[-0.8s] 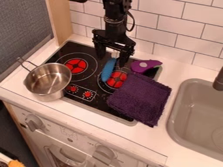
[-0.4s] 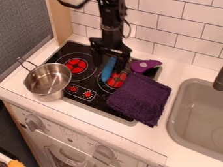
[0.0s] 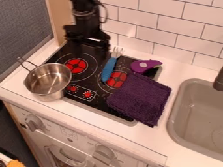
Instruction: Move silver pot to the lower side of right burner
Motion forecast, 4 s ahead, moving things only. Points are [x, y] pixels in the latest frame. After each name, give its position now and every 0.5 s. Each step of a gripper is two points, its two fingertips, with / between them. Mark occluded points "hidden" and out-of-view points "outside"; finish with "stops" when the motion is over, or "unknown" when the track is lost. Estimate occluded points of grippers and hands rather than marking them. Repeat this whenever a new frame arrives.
silver pot: [47, 81] [47, 81] [48, 80] [50, 76] [79, 78] [115, 81] [136, 84] [137, 86] [137, 88]
black robot gripper: [75, 53]/[100, 60] [63, 71]/[87, 78] [58, 83]/[77, 88] [65, 83]/[73, 87] [96, 87]/[102, 91] [133, 91]/[140, 96] [154, 93]/[165, 98] [150, 89]/[169, 96] [147, 88]/[171, 95]

